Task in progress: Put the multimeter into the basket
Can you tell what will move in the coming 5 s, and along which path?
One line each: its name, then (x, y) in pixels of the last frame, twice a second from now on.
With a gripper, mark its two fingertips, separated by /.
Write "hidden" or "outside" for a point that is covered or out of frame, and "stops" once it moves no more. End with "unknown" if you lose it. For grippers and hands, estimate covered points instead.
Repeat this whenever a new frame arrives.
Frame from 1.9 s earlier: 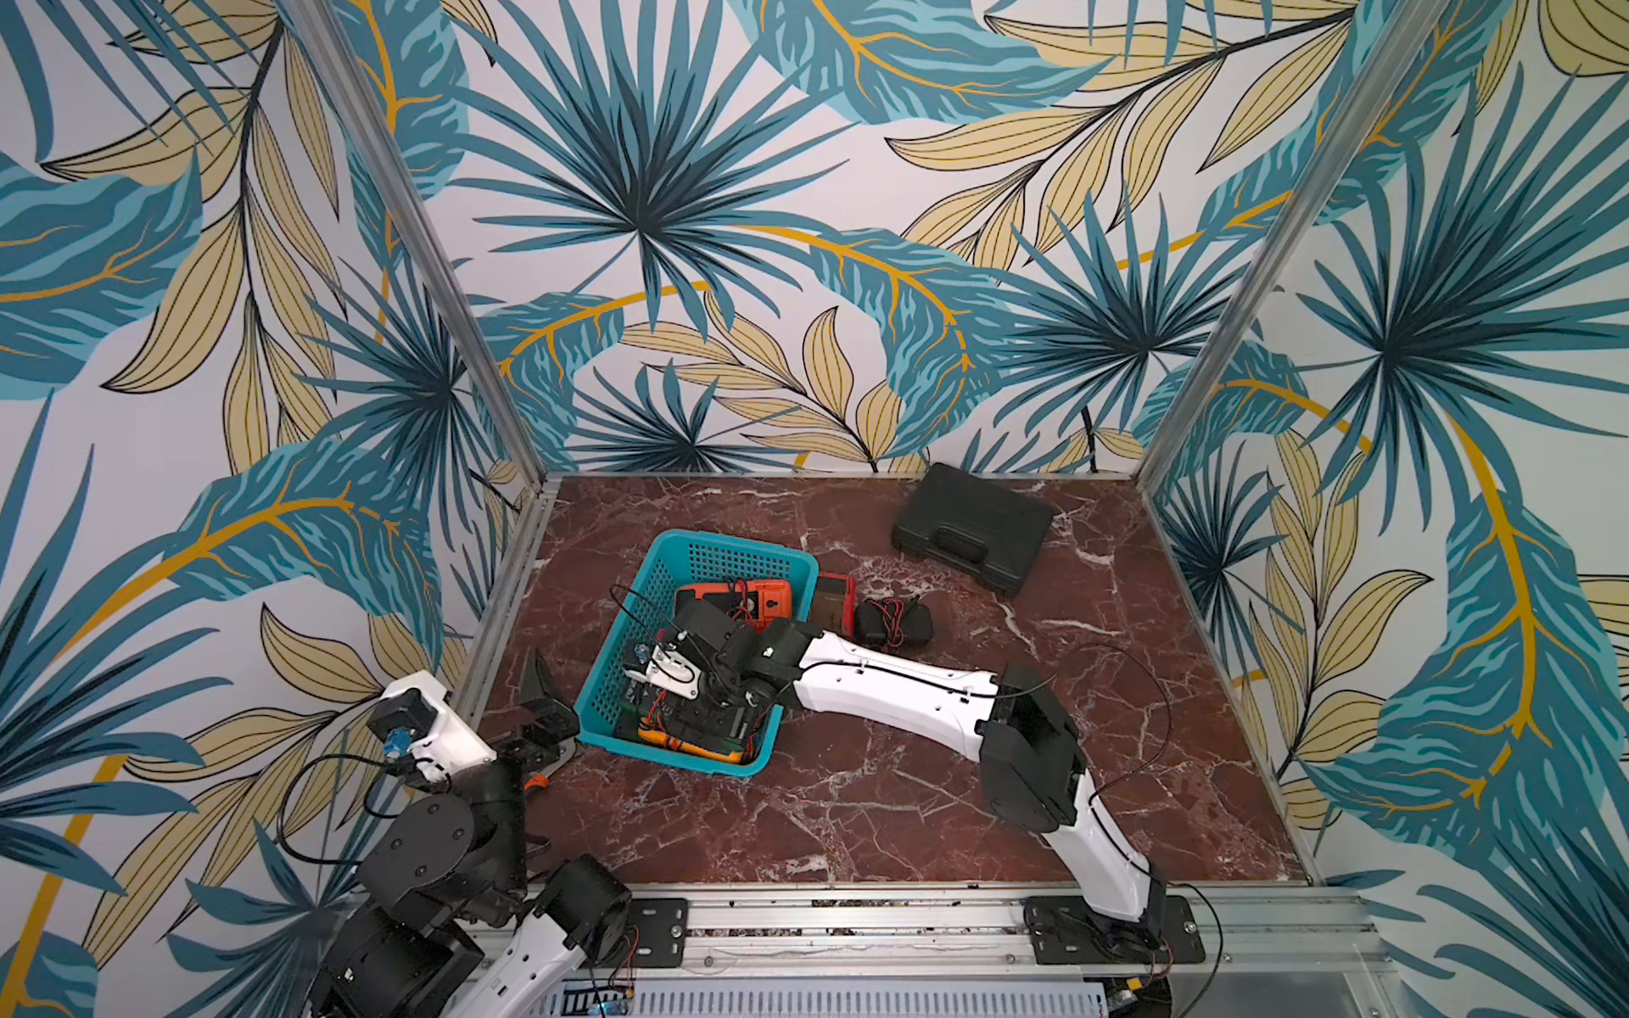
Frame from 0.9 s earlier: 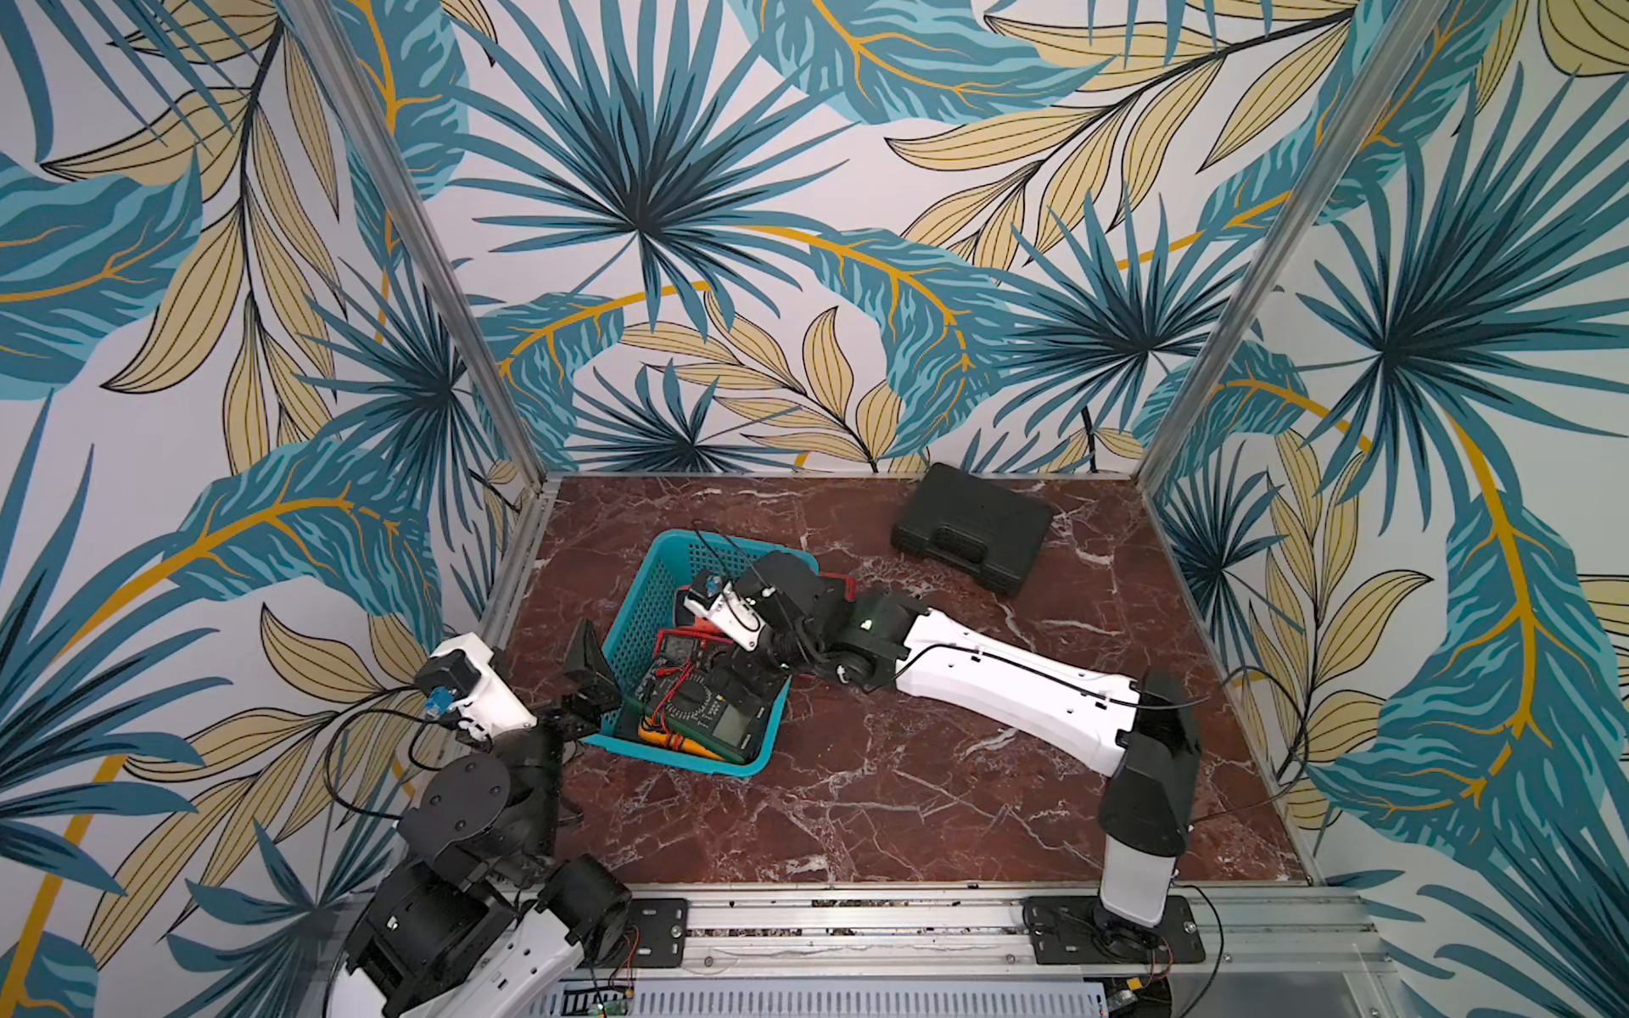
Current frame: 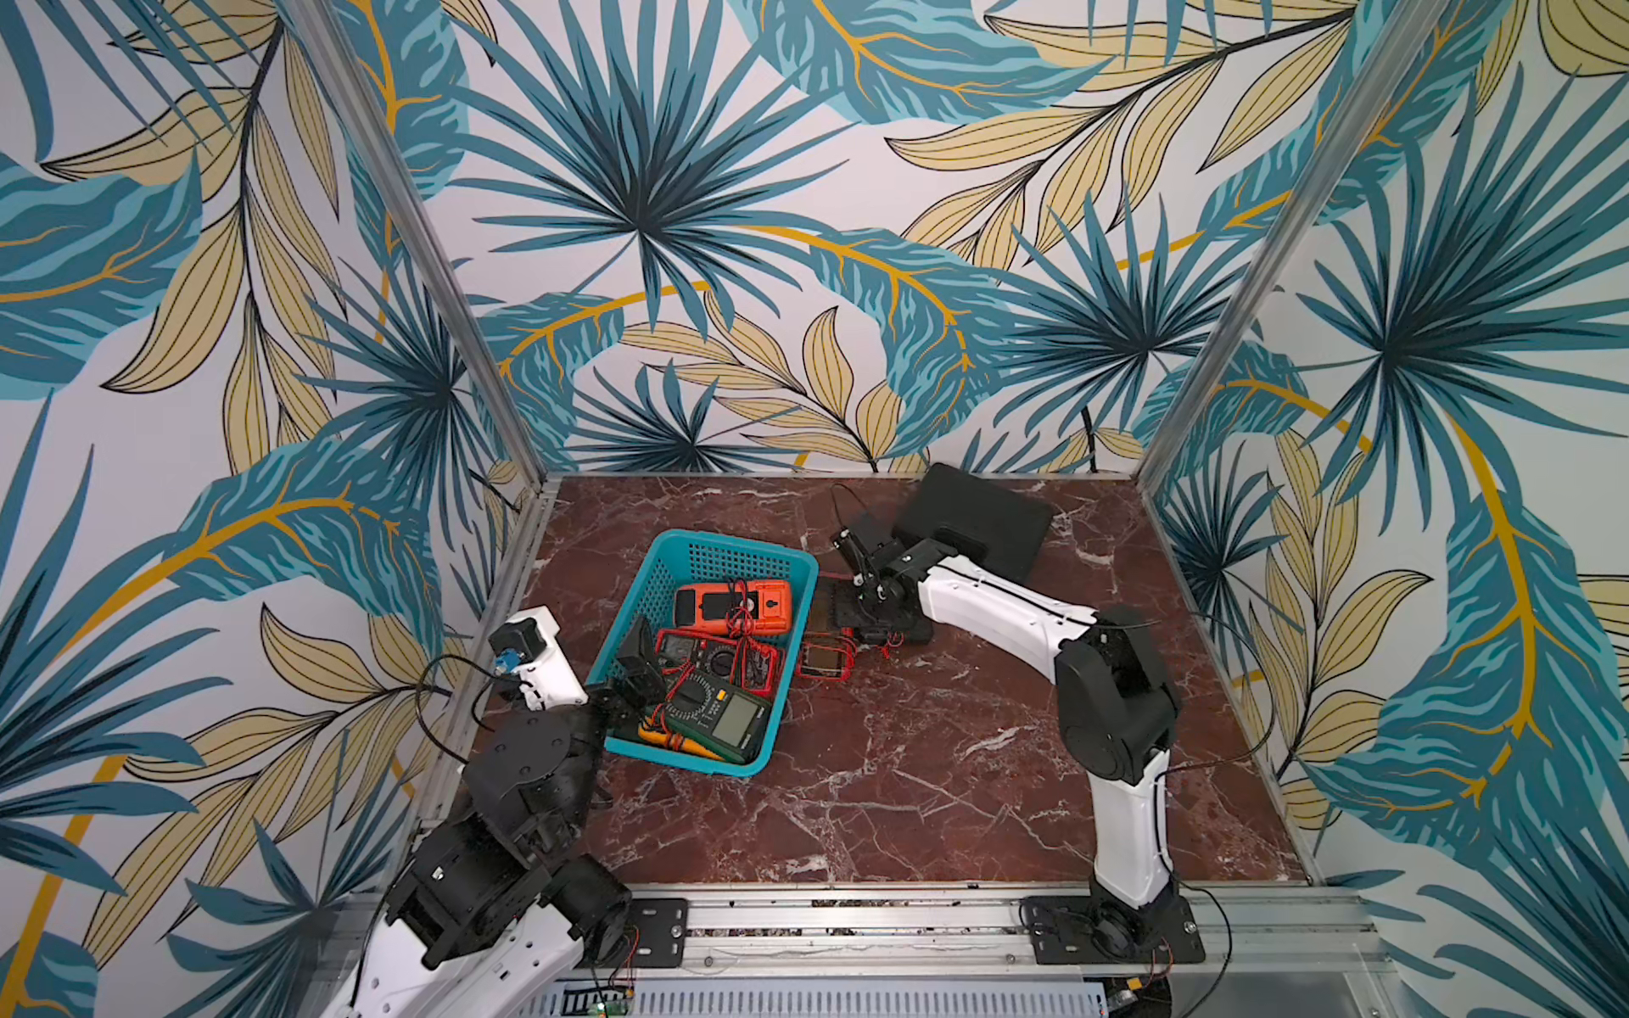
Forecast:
large red multimeter: (827, 624) (827, 624) (825, 624) (815, 618) (810, 613) (814, 608) (841, 586) (791, 548) (730, 589) (704, 606) (700, 612)
right gripper: (835, 608)/(860, 639) (829, 632)/(854, 657) (816, 635)/(845, 660) (808, 630)/(829, 654) (804, 625)/(820, 648) (807, 625)/(820, 643) (834, 612)/(850, 631) (806, 576)/(824, 596) (764, 598)/(779, 619) (738, 614)/(753, 634) (730, 621)/(745, 642)

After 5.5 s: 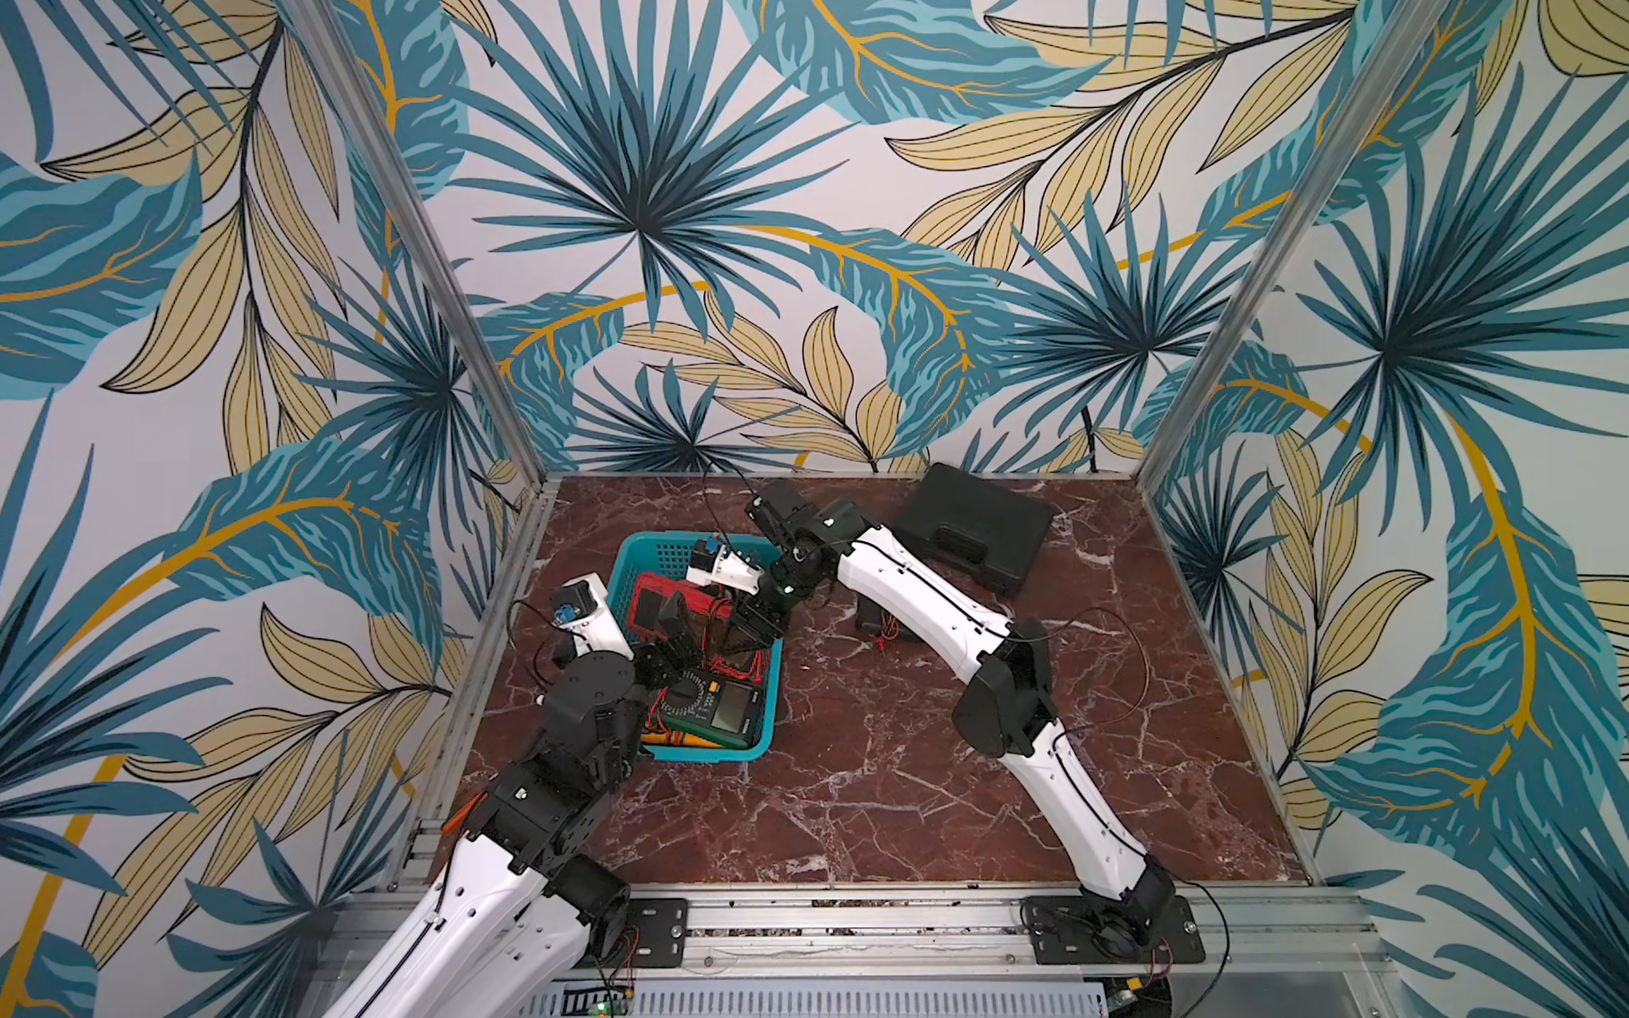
large red multimeter: (697, 618) (705, 616) (707, 614) (709, 613) (706, 611) (705, 611) (699, 607) (695, 567) (701, 568) stops
right gripper: (723, 629)/(738, 649) (716, 619)/(741, 639) (715, 605)/(743, 625) (749, 588)/(764, 612) (741, 601)/(753, 631) (729, 610)/(742, 639) (724, 609)/(737, 633) (721, 568)/(734, 586) (732, 560)/(742, 578) (739, 560)/(752, 580) (750, 559)/(765, 579)

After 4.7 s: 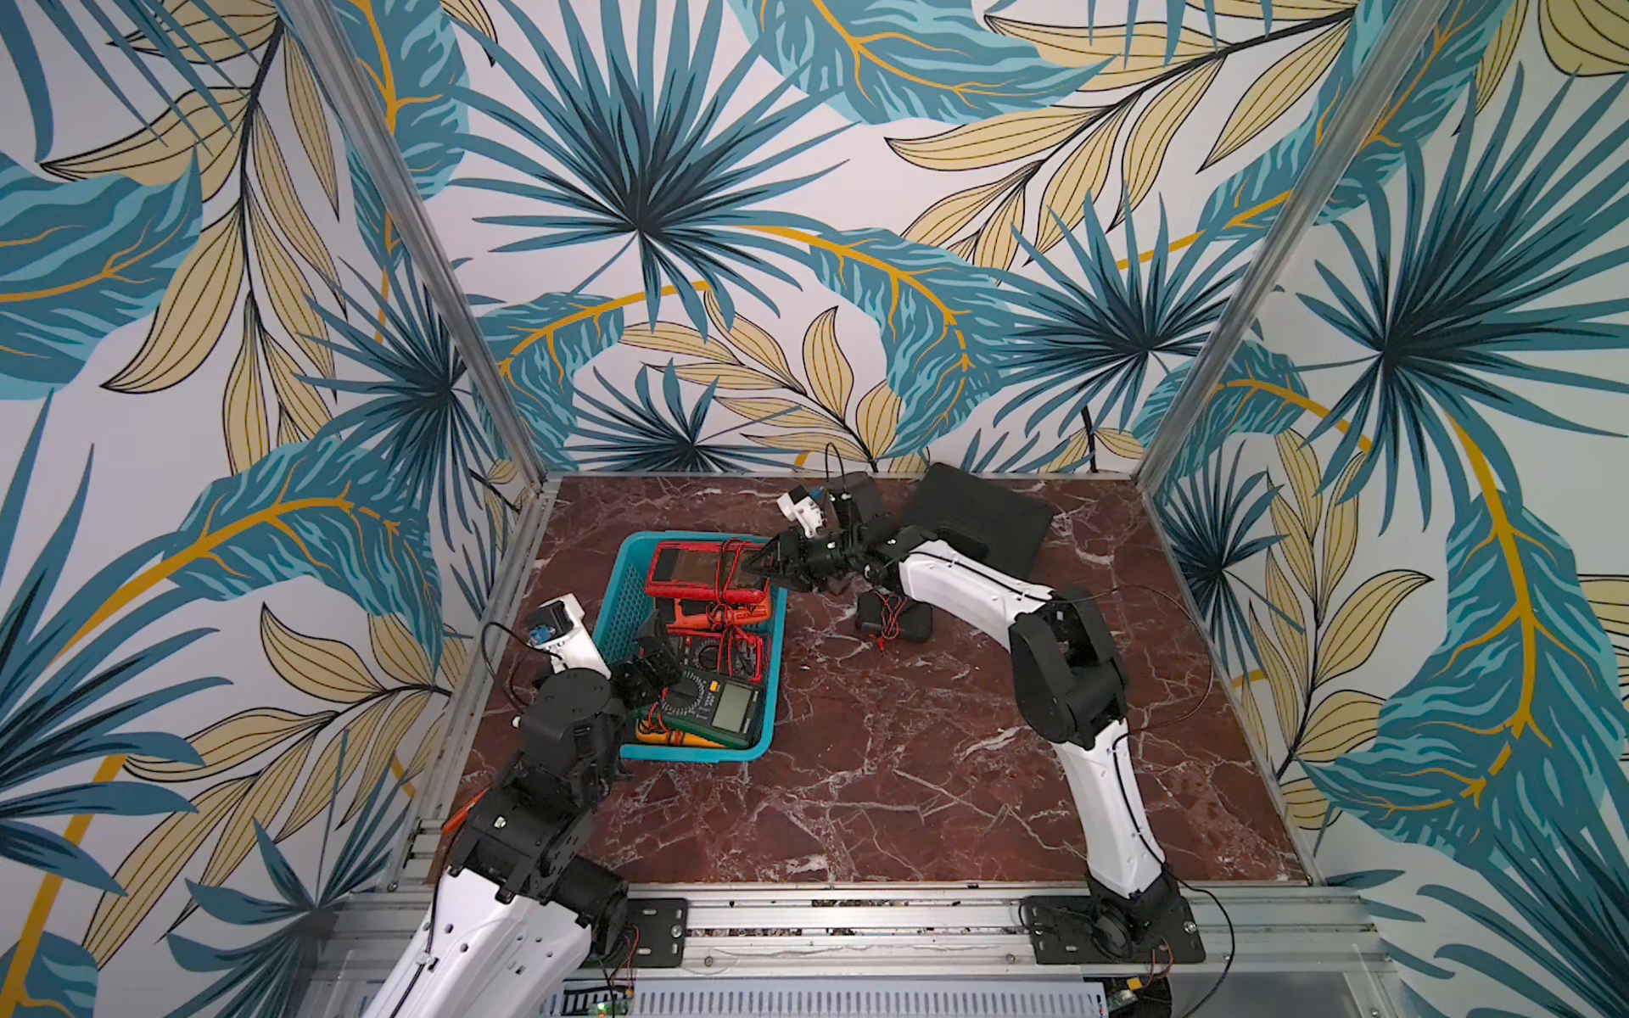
small black multimeter: (893, 616) (893, 616) (893, 616) (892, 620) (891, 627) (885, 636) (883, 636) (878, 626) (868, 590) (780, 591) (724, 628)
right gripper: (743, 560)/(756, 580) (756, 557)/(774, 578) (840, 560)/(860, 580) (854, 587)/(883, 601) (855, 609)/(891, 620) (849, 621)/(892, 636) (854, 625)/(896, 643) (856, 621)/(894, 632) (845, 585)/(883, 600) (759, 586)/(795, 603) (703, 623)/(739, 641)

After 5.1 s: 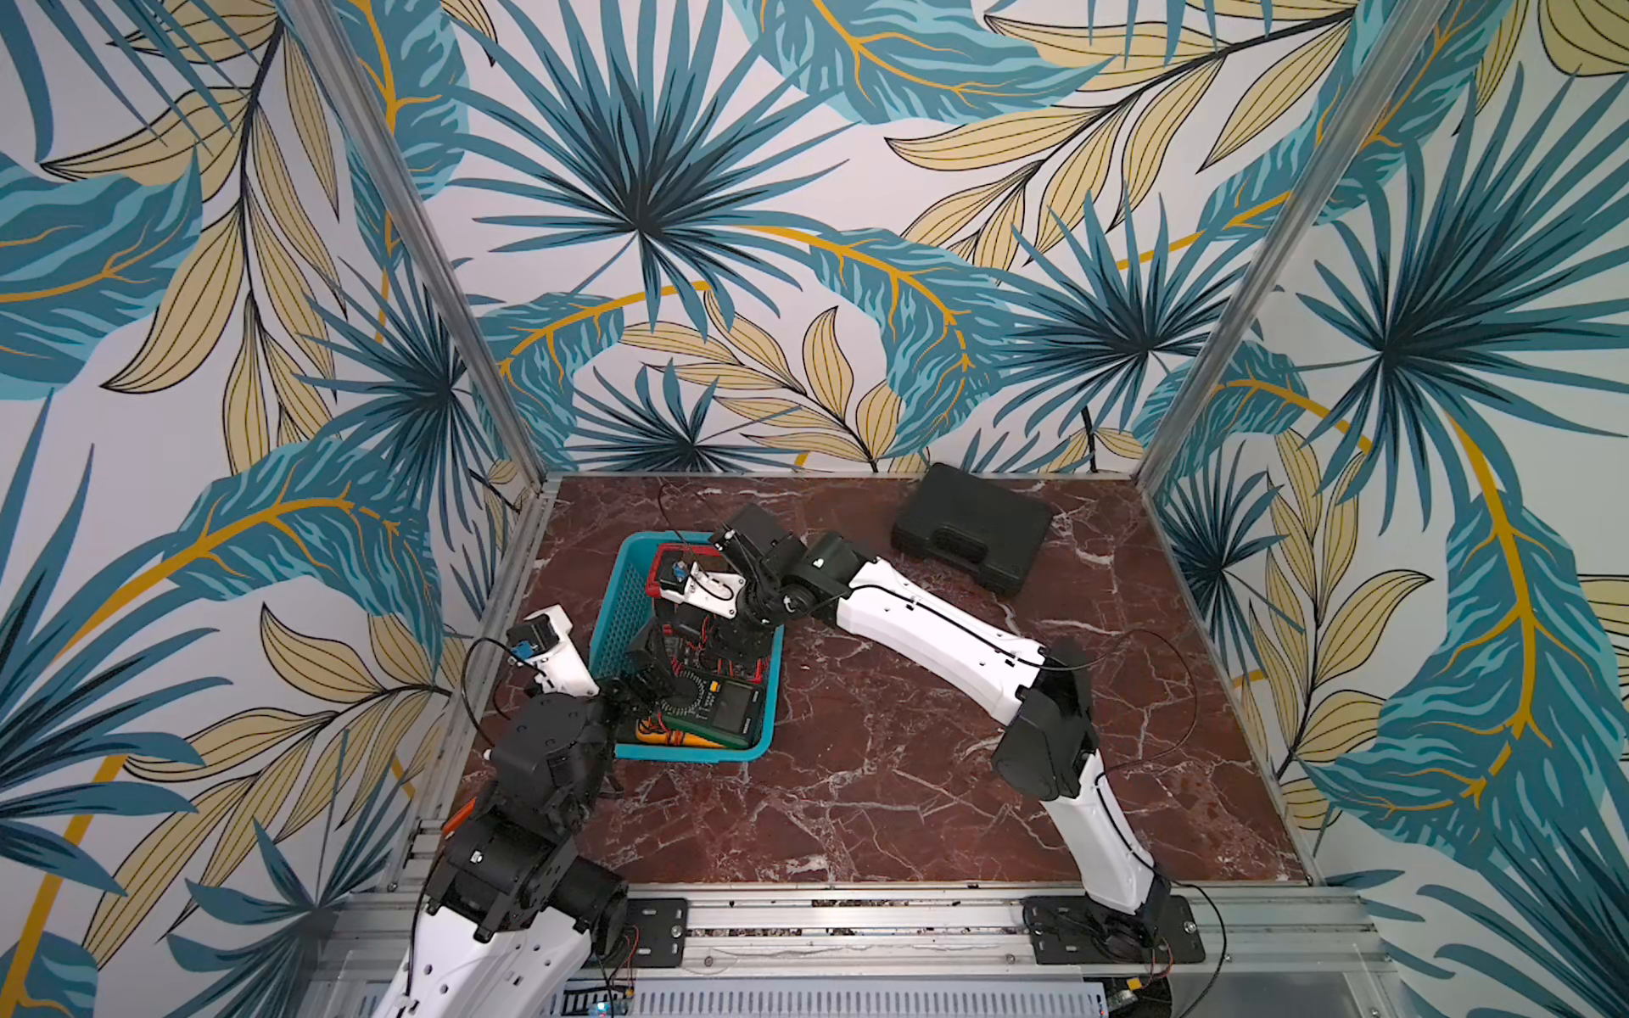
left gripper: (649, 618)/(675, 690) (644, 618)/(670, 690) (644, 618)/(669, 690) (652, 612)/(674, 682) (647, 584)/(671, 642) (600, 577)/(629, 624) (566, 595)/(593, 638) (576, 588)/(596, 635) (601, 578)/(619, 625) (626, 601)/(647, 639) (642, 611)/(655, 641)
right gripper: (697, 629)/(733, 646) (685, 638)/(721, 656) (680, 641)/(722, 661) (691, 643)/(736, 667) (788, 646)/(822, 672) (932, 628)/(958, 654) (1028, 600)/(1045, 629) (1042, 596)/(1057, 629) (1051, 601)/(1066, 634) (1067, 626)/(1082, 657) (1083, 644)/(1098, 673)

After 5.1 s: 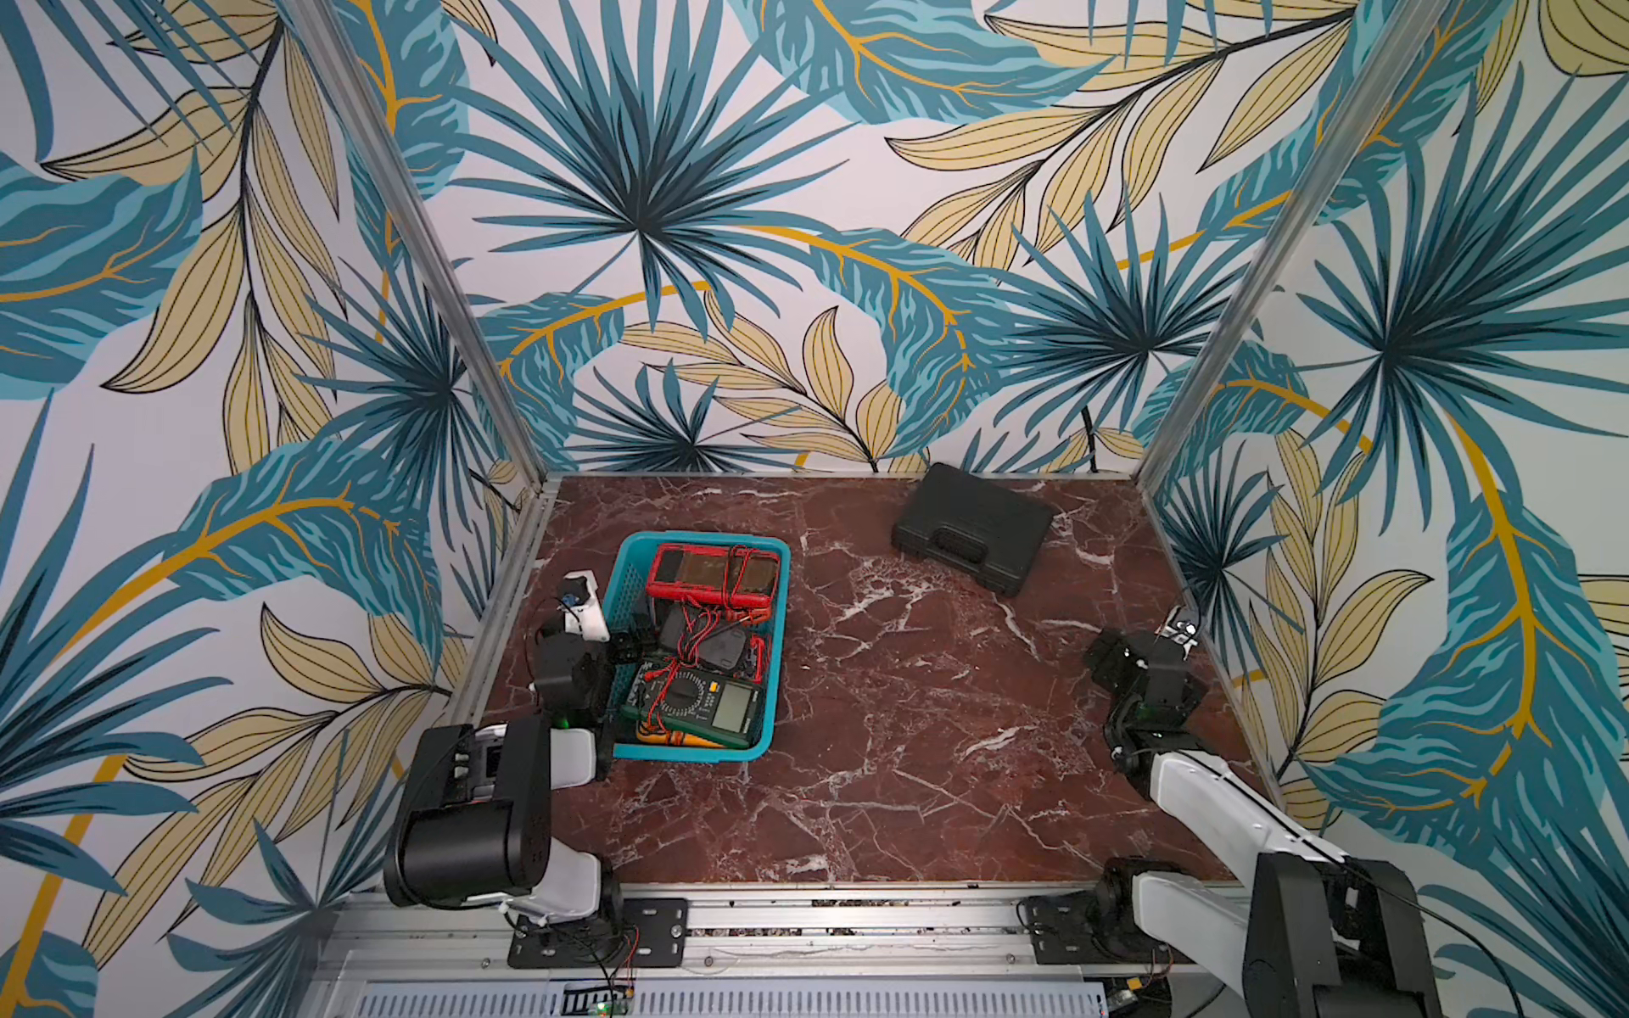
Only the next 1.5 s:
right gripper: (1087, 649)/(1102, 677) (1054, 645)/(1070, 672) (1030, 635)/(1045, 661) (1016, 629)/(1031, 654)

